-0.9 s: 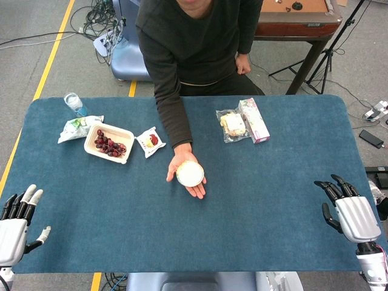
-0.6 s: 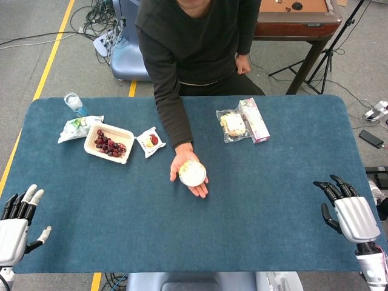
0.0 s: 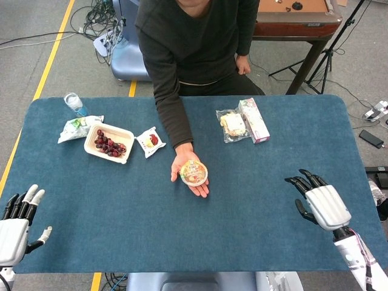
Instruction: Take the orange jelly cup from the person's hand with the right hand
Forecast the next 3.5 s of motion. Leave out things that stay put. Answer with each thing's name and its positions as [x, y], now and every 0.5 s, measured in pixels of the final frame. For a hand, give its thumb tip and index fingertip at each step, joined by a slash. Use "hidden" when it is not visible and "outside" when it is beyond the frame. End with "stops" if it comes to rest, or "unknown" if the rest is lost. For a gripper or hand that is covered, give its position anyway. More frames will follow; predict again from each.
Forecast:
orange jelly cup: [193, 173] [195, 173] [196, 173] [195, 174] [197, 170] [233, 162] [248, 166] [249, 164]
left robot hand: [50, 228]/[43, 191] [49, 229]/[42, 192] [48, 230]/[41, 193] [45, 230]/[36, 193] [44, 231]/[35, 194] [48, 231]/[39, 194] [49, 231]/[42, 194] [50, 231]/[43, 194]
right robot hand: [297, 200]/[286, 179] [247, 201]/[229, 167] [209, 195]/[187, 162] [198, 189]/[178, 159] [195, 183]/[184, 164] [230, 173]/[221, 154] [246, 177]/[238, 158] [250, 175]/[238, 153]

